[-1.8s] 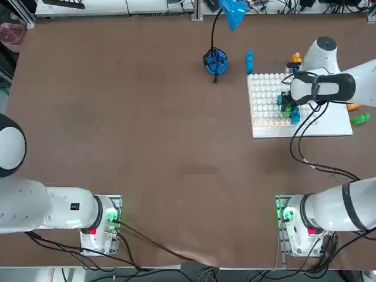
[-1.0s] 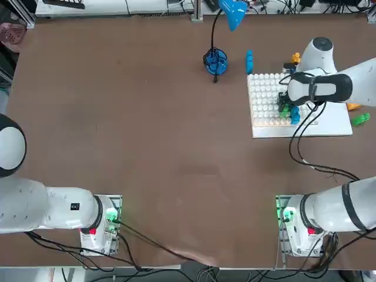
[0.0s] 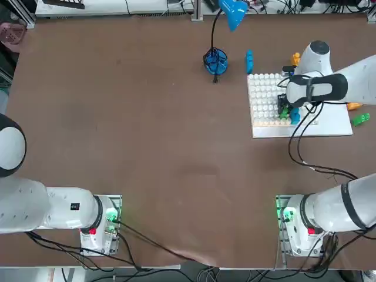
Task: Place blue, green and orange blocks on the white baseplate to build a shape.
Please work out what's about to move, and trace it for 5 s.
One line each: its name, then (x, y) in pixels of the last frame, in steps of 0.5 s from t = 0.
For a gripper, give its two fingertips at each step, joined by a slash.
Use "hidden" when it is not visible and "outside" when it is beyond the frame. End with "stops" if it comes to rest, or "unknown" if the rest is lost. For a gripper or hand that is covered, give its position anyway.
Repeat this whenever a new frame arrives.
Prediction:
orange block: (296, 61) (296, 61) (296, 61) (296, 61) (296, 61) (296, 61) (296, 61) (296, 61) (297, 61) (297, 61) (297, 53)
right gripper: (280, 112)/(288, 112) (278, 108)/(290, 108) (281, 95)/(294, 95) (285, 78)/(299, 77) (289, 61)/(304, 60) (292, 60)/(307, 58) (293, 62)/(307, 60) (292, 62)/(305, 61) (292, 62)/(303, 61) (293, 61)/(301, 59) (294, 53)/(301, 50)

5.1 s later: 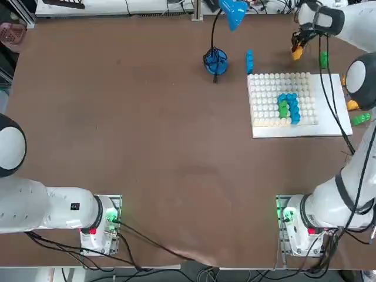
orange block: (297, 52) (291, 49) (281, 65) (271, 78) (271, 88) (272, 94) (273, 97) stops
right gripper: (294, 51)/(301, 48) (288, 50)/(293, 45) (279, 68)/(283, 61) (271, 83)/(274, 75) (271, 93)/(273, 84) (273, 99)/(275, 90) (274, 102)/(276, 93) stops

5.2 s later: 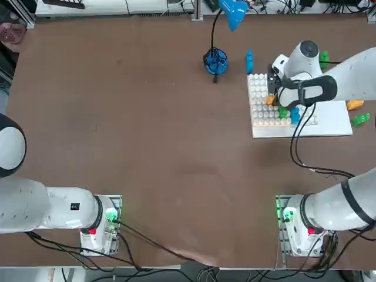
blue block: (249, 62) (249, 62) (249, 62) (249, 62) (249, 62) (249, 62) (249, 62) (249, 62) (249, 62) (250, 62) (258, 54)
right gripper: (274, 105)/(276, 96) (274, 105)/(275, 94) (273, 93)/(276, 83) (275, 67)/(278, 59) (269, 49)/(275, 42) (257, 44)/(270, 42) (248, 48)/(262, 48) (245, 54)/(258, 56) (245, 58)/(257, 59) (246, 60)/(255, 61) (254, 53)/(263, 53)

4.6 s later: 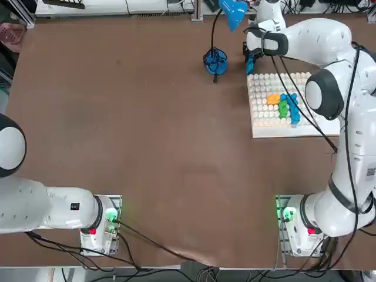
blue block: (250, 62) (261, 52) (275, 53) (283, 67) (283, 78) (282, 83) (282, 84) stops
right gripper: (246, 61)/(254, 62) (257, 50)/(266, 50) (270, 51)/(279, 51) (278, 65)/(287, 64) (278, 76)/(287, 75) (278, 81)/(287, 80) (277, 83)/(287, 81) (277, 84)/(286, 83) stops

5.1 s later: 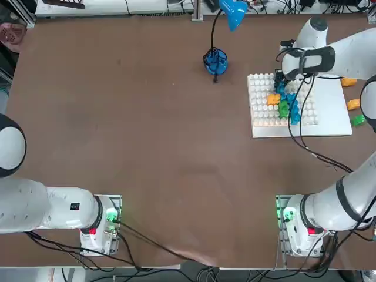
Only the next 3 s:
right gripper: (276, 87)/(285, 85) (276, 87)/(285, 85) (274, 86)/(286, 84) (273, 77)/(287, 76) (286, 54)/(301, 54) (306, 33)/(324, 34) (327, 14)/(349, 14)

